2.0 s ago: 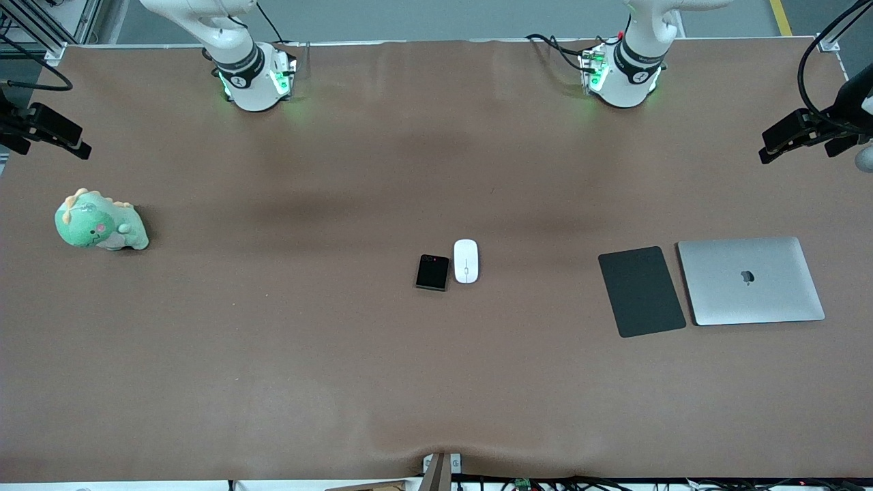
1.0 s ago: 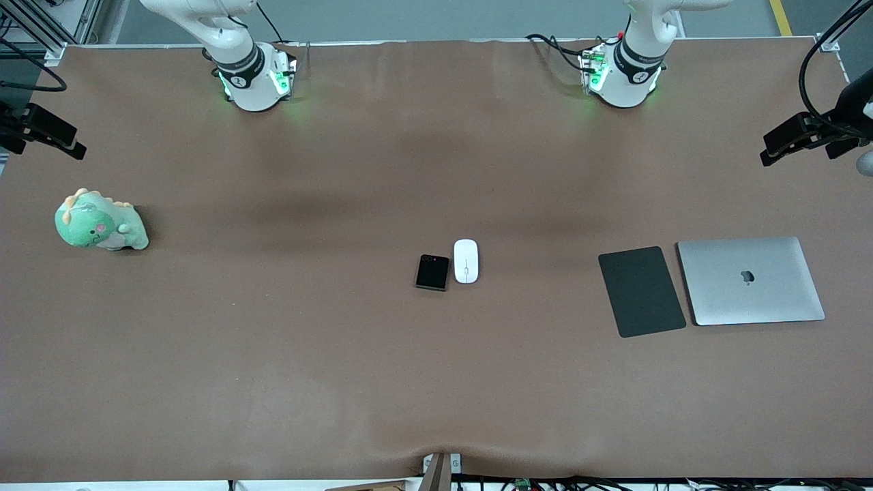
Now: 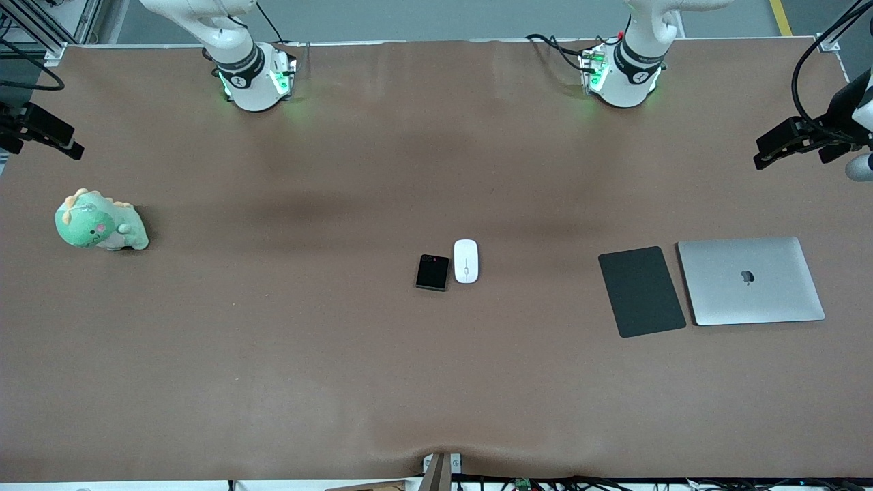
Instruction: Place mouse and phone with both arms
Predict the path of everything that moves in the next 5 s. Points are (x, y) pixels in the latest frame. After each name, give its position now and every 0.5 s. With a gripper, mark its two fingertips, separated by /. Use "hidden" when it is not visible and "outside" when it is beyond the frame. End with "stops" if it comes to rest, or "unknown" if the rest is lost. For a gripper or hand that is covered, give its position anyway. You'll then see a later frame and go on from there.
robot's left gripper: (758, 165)/(819, 158) (758, 168)/(818, 162) (750, 171)/(811, 166) (723, 172)/(782, 170) (692, 187)/(748, 185) (649, 201)/(702, 199) (592, 216)/(641, 212) (541, 224)/(585, 218) (488, 236)/(528, 228) (466, 261)/(503, 256) (461, 268)/(494, 266)
robot's right gripper: (24, 149)/(80, 154) (23, 144)/(80, 149) (27, 134)/(87, 136) (31, 140)/(90, 142) (30, 195)/(89, 197) (46, 225)/(102, 227) (98, 241)/(155, 238) (97, 227)/(154, 223) (114, 221)/(168, 227) (161, 219)/(209, 228) (175, 220)/(219, 229)

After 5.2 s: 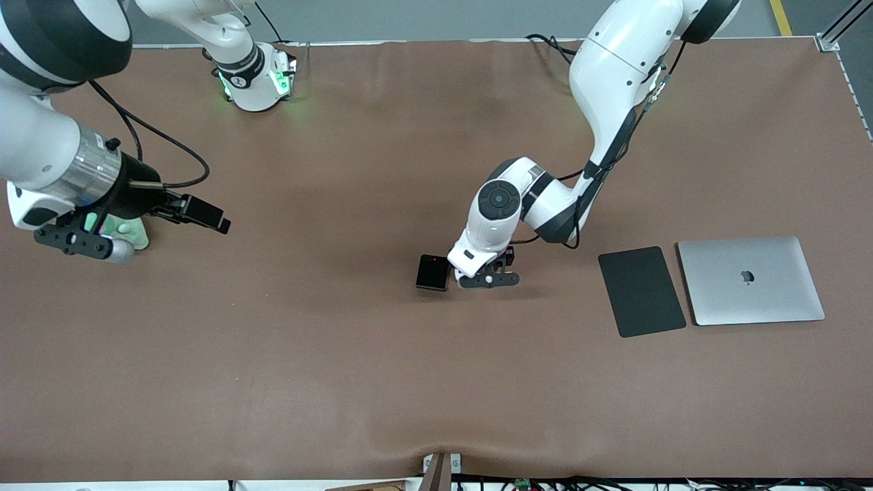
robot's left gripper: (460, 269)/(492, 267) (449, 264)/(480, 262) (449, 264)/(479, 263) (450, 265)/(481, 263) (452, 265)/(481, 263) (456, 266)/(478, 264) (490, 278)/(514, 274) (551, 295)/(577, 291) (601, 298)/(627, 294) (622, 288)/(646, 284) (642, 294)/(665, 291)
robot's right gripper: (184, 219)/(227, 228) (201, 235)/(244, 244) (224, 235)/(269, 241) (230, 238)/(275, 244) (264, 246)/(308, 253) (272, 246)/(318, 251) (294, 250)/(339, 254) (325, 266)/(369, 269) (351, 277)/(393, 279) (381, 276)/(419, 283) (402, 280)/(437, 291)

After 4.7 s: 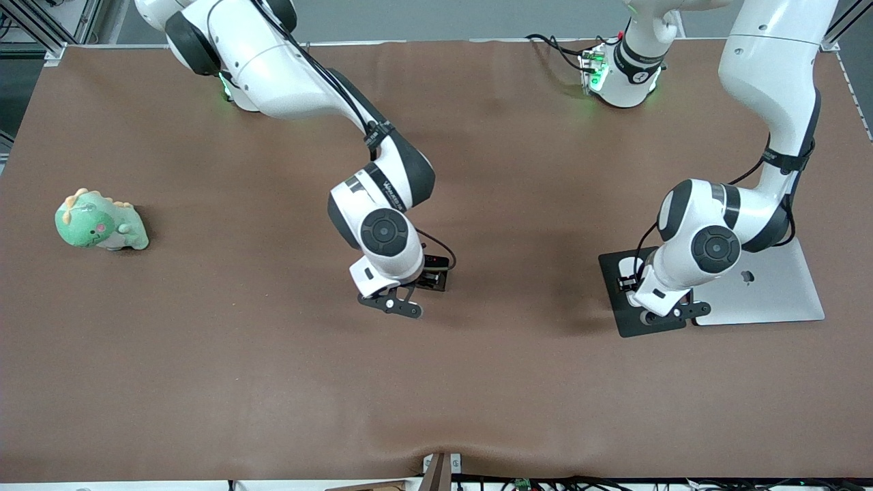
white computer mouse: (634, 280) (640, 286) (645, 291) stops
small black phone: (432, 273) (432, 273) (432, 273) (432, 273) (432, 273) (432, 273) (420, 276) (385, 282) (325, 291) (269, 294) (207, 279)
robot's left gripper: (625, 289)/(648, 284) (644, 297)/(667, 293) (636, 298)/(659, 295) (635, 299)/(657, 297) (633, 302)/(656, 299) (643, 314)/(682, 309) (691, 304)/(737, 296) (729, 255)/(784, 248) (766, 207)/(827, 201) (762, 161)/(823, 156) (758, 151)/(817, 146)
robot's right gripper: (392, 276)/(429, 285) (404, 281)/(438, 292) (412, 276)/(446, 284) (412, 276)/(447, 281) (416, 279)/(450, 285) (419, 281)/(447, 287) (412, 286)/(442, 292) (364, 290)/(396, 297) (309, 305)/(342, 311) (248, 306)/(281, 312) (182, 288)/(213, 292)

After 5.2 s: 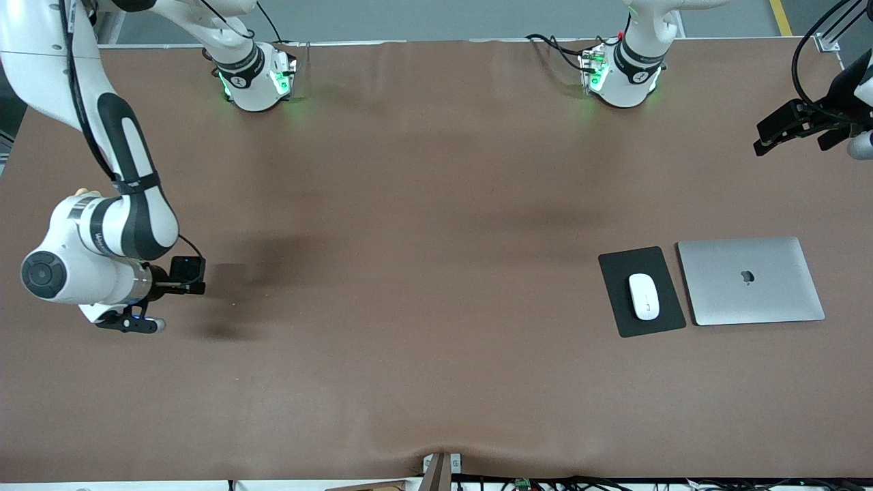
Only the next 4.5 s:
small black phone: (187, 274) (160, 262) (169, 252) stops
robot's right gripper: (170, 284)/(200, 288) (143, 271)/(172, 274) (153, 261)/(180, 265) (148, 258)/(180, 262) (145, 268)/(179, 271) (141, 259)/(183, 261) (70, 225)/(122, 230) (40, 183)/(93, 190) (40, 172)/(94, 179) (39, 159)/(93, 167)

